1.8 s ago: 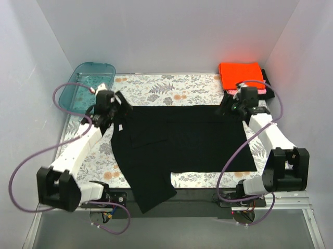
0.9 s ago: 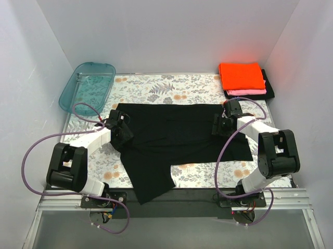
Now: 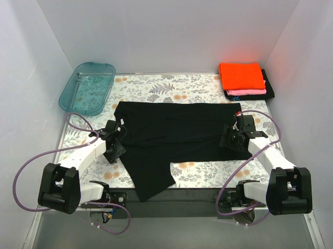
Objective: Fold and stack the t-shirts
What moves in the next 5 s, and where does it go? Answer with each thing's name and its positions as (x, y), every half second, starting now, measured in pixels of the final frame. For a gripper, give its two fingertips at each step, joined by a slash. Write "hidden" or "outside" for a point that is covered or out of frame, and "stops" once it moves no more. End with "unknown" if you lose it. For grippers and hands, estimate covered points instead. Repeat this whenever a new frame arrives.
black t-shirt: (174, 140) (174, 140) (174, 140) (174, 140) (174, 140) (174, 140) (173, 140) (172, 139) (173, 135) (174, 131) (174, 129)
robot's left gripper: (118, 161)/(123, 157) (122, 161)/(122, 161) (122, 159)/(122, 159) (122, 157)/(122, 157) (122, 156)/(122, 156) (120, 154)/(120, 154) (117, 156)/(117, 156) (117, 155)/(117, 155) (116, 144)/(116, 144) (117, 135)/(117, 135) (118, 129)/(118, 129)
robot's right gripper: (219, 144)/(232, 148) (225, 146)/(238, 151) (238, 152)/(247, 159) (244, 157)/(252, 165) (245, 155)/(248, 158) (245, 157)/(245, 157) (251, 152)/(251, 152) (253, 144)/(253, 144) (249, 136)/(249, 136) (246, 132)/(246, 132) (245, 129)/(245, 129)

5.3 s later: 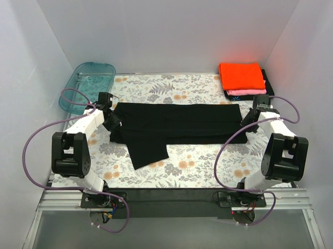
black t-shirt: (174, 128) (174, 127) (174, 126) (174, 126) (174, 126) (174, 126) (175, 125) (177, 123) stops
robot's left gripper: (118, 129)/(118, 129) (119, 125)/(119, 125) (117, 121)/(120, 120) (117, 124)/(129, 117) (127, 160)/(138, 153) (136, 161)/(140, 159) (138, 154)/(138, 154) (141, 131)/(141, 131) (142, 109)/(142, 109) (145, 100)/(145, 100) (143, 104)/(143, 104)
robot's right gripper: (244, 129)/(244, 129) (242, 131)/(242, 131) (241, 130)/(244, 132) (215, 116)/(227, 121) (172, 148)/(181, 149) (160, 153)/(166, 153) (164, 152)/(164, 152) (159, 134)/(159, 134) (163, 118)/(163, 118) (166, 112)/(166, 112) (166, 112)/(166, 112)

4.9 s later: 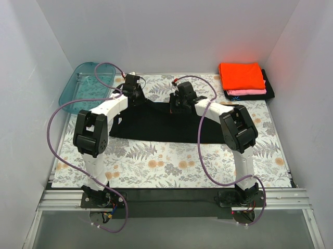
robot's left gripper: (145, 101)/(145, 101) (140, 113)/(140, 113) (139, 116)/(139, 116) (131, 118)/(138, 114) (140, 109)/(140, 109) (130, 110)/(137, 106) (122, 135)/(124, 133) (120, 136)/(122, 134) (123, 126)/(125, 124) (120, 135)/(121, 134) (114, 132)/(120, 125)
robot's right gripper: (166, 111)/(166, 111) (166, 117)/(166, 117) (165, 121)/(165, 121) (163, 122)/(170, 123) (159, 111)/(163, 112) (181, 111)/(186, 112) (223, 118)/(227, 122) (233, 120)/(236, 124) (235, 126)/(238, 130) (242, 137)/(244, 142) (236, 131)/(240, 136)

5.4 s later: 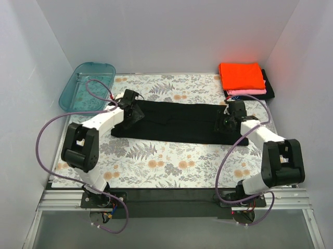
black t-shirt: (180, 123) (179, 129) (178, 137) (178, 136) (177, 136) (173, 134) (168, 132) stops
robot's left gripper: (132, 125)/(140, 119) (132, 127)/(140, 122) (135, 106)/(144, 103) (136, 103)/(149, 98) (149, 108)/(161, 104) (152, 109)/(163, 106) (155, 99)/(166, 97) (153, 98)/(166, 95) (139, 102)/(153, 97) (139, 168)/(151, 162) (143, 178)/(154, 175)
robot's right gripper: (212, 129)/(221, 131) (203, 141)/(212, 140) (180, 182)/(187, 176) (182, 162)/(192, 154) (194, 156)/(205, 150) (191, 164)/(201, 157) (171, 168)/(180, 161) (170, 163)/(181, 156) (192, 155)/(206, 152) (197, 168)/(207, 166) (196, 172)/(205, 171)

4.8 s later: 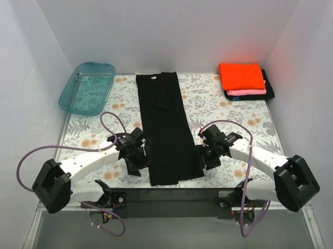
black t-shirt: (168, 131) (168, 131) (168, 131) (168, 131) (168, 131) (167, 131) (166, 129) (163, 112) (162, 108) stops
robot's left gripper: (142, 176)/(153, 172) (146, 177)/(156, 174) (146, 181)/(156, 177) (147, 182)/(156, 180) (146, 183)/(157, 180) (150, 183)/(156, 182) (154, 181)/(154, 181) (150, 133)/(150, 133) (145, 120)/(145, 120) (146, 116)/(146, 116) (144, 117)/(144, 117)
robot's right gripper: (196, 170)/(206, 169) (197, 172)/(206, 171) (196, 172)/(206, 171) (195, 172)/(204, 172) (195, 174)/(202, 173) (196, 174)/(202, 174) (200, 173)/(200, 173) (188, 130)/(188, 130) (185, 114)/(185, 114) (184, 112)/(184, 112) (183, 111)/(183, 111)

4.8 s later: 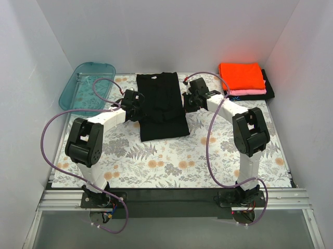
black t-shirt: (162, 107) (162, 107) (162, 107) (162, 107) (161, 108) (160, 111) (159, 114) (159, 117) stops
robot's left gripper: (144, 117)/(144, 117) (142, 119)/(145, 118) (142, 112)/(151, 108) (155, 135)/(157, 134) (156, 137)/(158, 136) (150, 147)/(156, 144) (145, 140)/(149, 138) (137, 152)/(141, 148) (132, 155)/(145, 148) (135, 154)/(143, 150) (138, 154)/(143, 152)
robot's right gripper: (183, 111)/(183, 111) (182, 111)/(183, 111) (175, 108)/(180, 106) (163, 123)/(165, 122) (160, 118)/(162, 117) (167, 96)/(171, 95) (175, 125)/(180, 124) (182, 142)/(186, 141) (185, 146)/(196, 144) (185, 147)/(195, 145) (183, 147)/(193, 145)

